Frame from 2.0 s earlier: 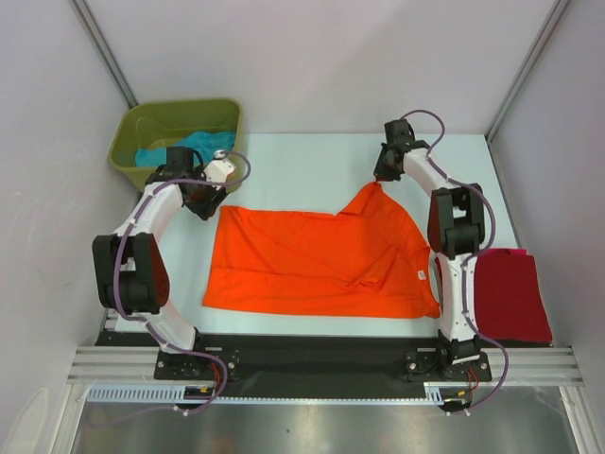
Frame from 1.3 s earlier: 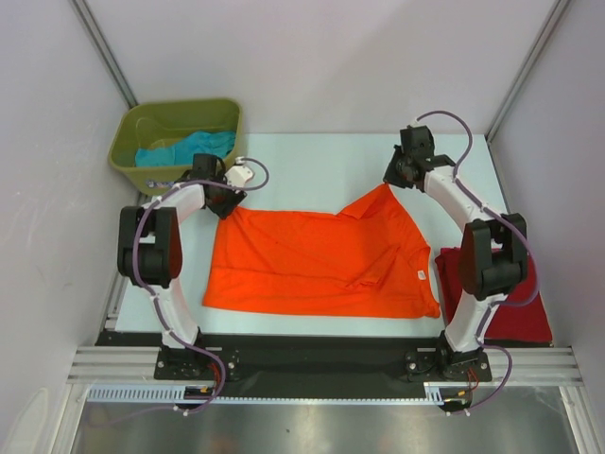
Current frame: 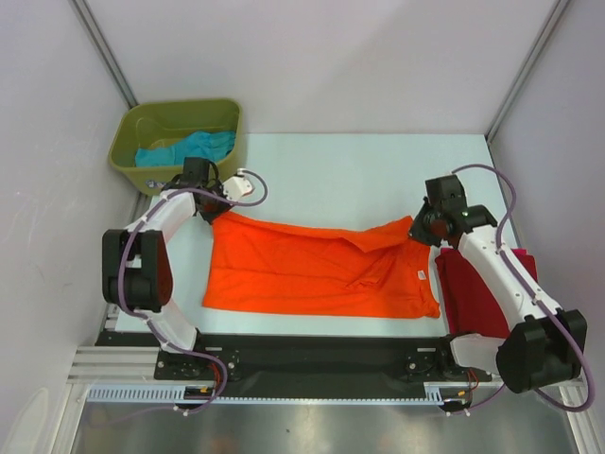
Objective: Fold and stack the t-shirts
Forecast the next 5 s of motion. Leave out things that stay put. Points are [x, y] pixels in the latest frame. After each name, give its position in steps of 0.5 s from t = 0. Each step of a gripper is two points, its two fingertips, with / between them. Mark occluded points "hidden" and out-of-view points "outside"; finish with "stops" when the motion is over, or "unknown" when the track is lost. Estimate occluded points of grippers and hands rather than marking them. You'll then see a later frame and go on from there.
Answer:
robot's left gripper: [220, 214]/[220, 214] [212, 244]/[212, 244] [211, 252]/[211, 252] [209, 254]/[210, 260] [245, 211]/[249, 233] [355, 257]/[352, 275] [368, 263]/[364, 275] [370, 273]/[367, 280] [369, 270]/[368, 273] [371, 264]/[371, 264] [358, 276]/[358, 276]
robot's right gripper: [411, 236]/[411, 236] [418, 256]/[418, 256] [419, 275]/[419, 275] [420, 280]/[420, 280] [417, 267]/[417, 267] [413, 255]/[413, 255] [410, 250]/[410, 250] [410, 250]/[410, 250] [410, 249]/[410, 249] [410, 248]/[410, 248] [411, 277]/[411, 277]

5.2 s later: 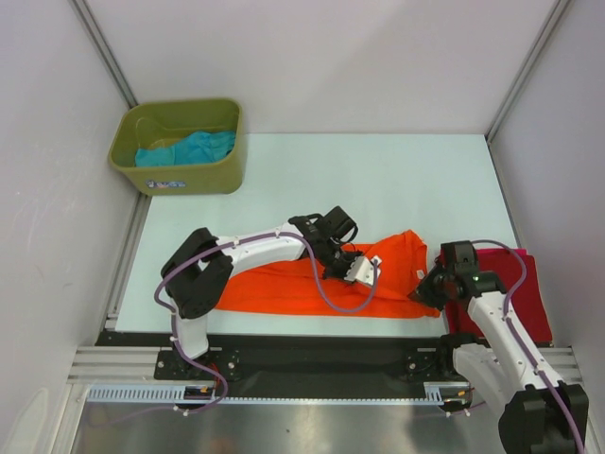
robot's left gripper: [353, 285]/[353, 285] [349, 291]/[349, 291] [352, 279]/[340, 299] [268, 226]/[276, 244] [237, 228]/[249, 241] [238, 226]/[251, 240] [241, 230]/[250, 239] [245, 236]/[245, 236] [243, 235]/[243, 235] [237, 221]/[248, 231] [219, 229]/[231, 237]
robot's right gripper: [410, 296]/[410, 296] [408, 306]/[408, 306] [411, 281]/[420, 289] [410, 239]/[419, 245] [416, 242]/[416, 242] [407, 234]/[416, 240] [411, 240]/[413, 241] [420, 238]/[420, 238] [418, 238]/[423, 241] [429, 248]/[438, 255] [429, 296]/[436, 306]

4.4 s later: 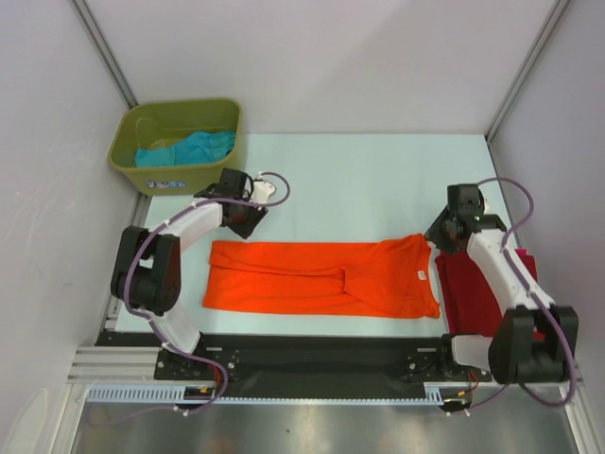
orange t-shirt: [323, 277] [323, 277] [323, 277] [323, 264] [322, 241] [335, 236] [343, 236] [341, 236] [340, 236] [340, 236] [347, 237]
robot's left gripper: [240, 225]/[250, 233] [219, 226]/[232, 234] [230, 245]/[230, 245] [231, 253]/[231, 253] [253, 273]/[253, 273] [294, 297]/[294, 297] [305, 300]/[310, 305] [288, 288]/[294, 300] [277, 283]/[274, 307] [286, 295]/[280, 317] [304, 311]/[294, 331]
robot's right gripper: [429, 239]/[438, 245] [430, 292]/[438, 302] [426, 307]/[426, 307] [417, 238]/[417, 238] [387, 173]/[387, 173] [375, 157]/[375, 157] [372, 145]/[381, 147] [387, 142]/[402, 146] [364, 286]/[379, 290] [363, 317]/[363, 317] [386, 314]/[390, 316]

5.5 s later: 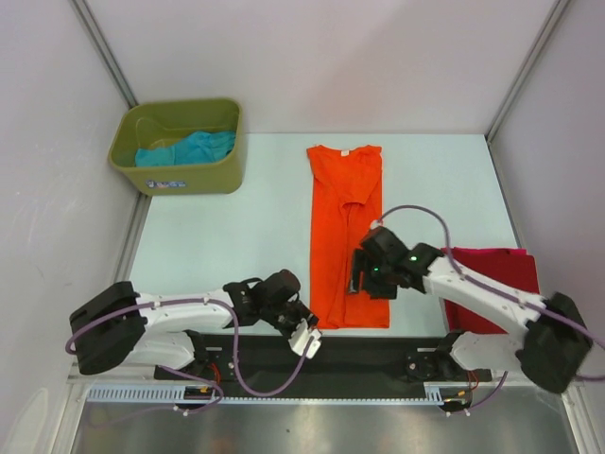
orange t-shirt: [348, 237] [348, 237] [348, 237] [348, 237] [348, 237] [348, 237] [348, 237] [348, 218] [347, 207] stops
robot's left gripper: [317, 323]/[310, 333] [315, 326]/[311, 333] [314, 329]/[314, 329] [314, 329]/[314, 329] [319, 322]/[314, 332] [316, 318]/[307, 333] [317, 321]/[317, 321] [321, 256]/[321, 256] [319, 219]/[319, 219] [318, 198]/[322, 208] [305, 186]/[313, 199]
robot's right gripper: [348, 292]/[371, 296] [325, 300]/[350, 298] [335, 310]/[360, 306] [351, 313]/[376, 311] [367, 311]/[391, 316] [373, 320]/[392, 325] [381, 321]/[382, 321] [382, 270]/[382, 270] [376, 220]/[376, 220] [374, 209]/[380, 211] [358, 222]/[361, 223]

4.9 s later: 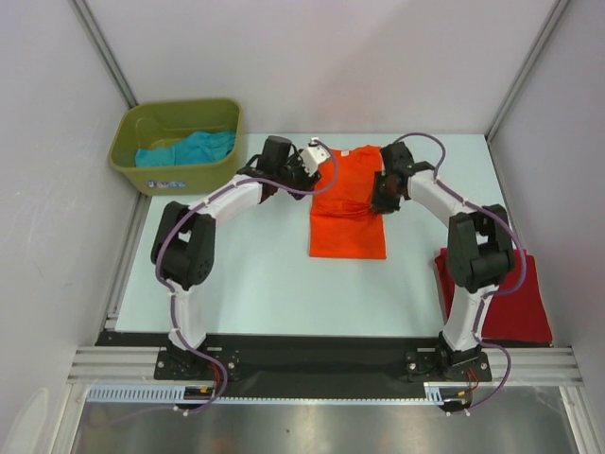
orange t-shirt: [347, 202] [347, 202] [347, 202] [347, 203] [347, 205] [348, 229] [343, 245] [344, 237] [344, 232] stops
robot's left gripper: [307, 179]/[315, 190] [303, 203]/[311, 220] [313, 221]/[315, 239] [316, 244]/[313, 262] [315, 250]/[315, 250] [303, 267]/[303, 267] [297, 264]/[297, 264] [312, 205]/[312, 205] [310, 191]/[315, 199] [293, 187]/[307, 196] [290, 201]/[304, 210]
robot's right gripper: [369, 212]/[374, 213] [345, 214]/[347, 215] [368, 190]/[375, 192] [378, 256]/[390, 260] [382, 256]/[382, 256] [377, 288]/[377, 288] [383, 276]/[383, 276] [386, 221]/[386, 221] [384, 206]/[395, 212] [377, 212]/[400, 222] [375, 229]/[383, 233]

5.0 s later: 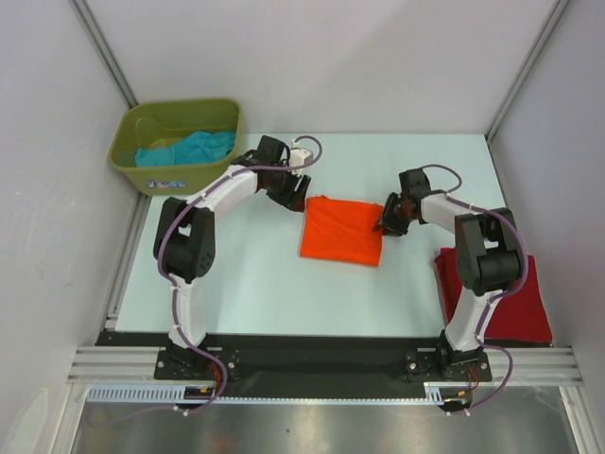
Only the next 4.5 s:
orange t-shirt: [343, 232] [349, 233] [370, 248] [400, 265] [439, 287] [461, 285] [472, 275] [471, 288] [484, 287] [493, 287]
robot's right gripper: [376, 229]/[382, 233] [386, 234]/[386, 234] [404, 246]/[404, 246] [434, 259]/[434, 259] [470, 273]/[470, 273] [488, 258]/[488, 258] [504, 245]/[504, 245] [518, 271]/[518, 271] [533, 270]/[533, 270] [538, 277]/[538, 277]

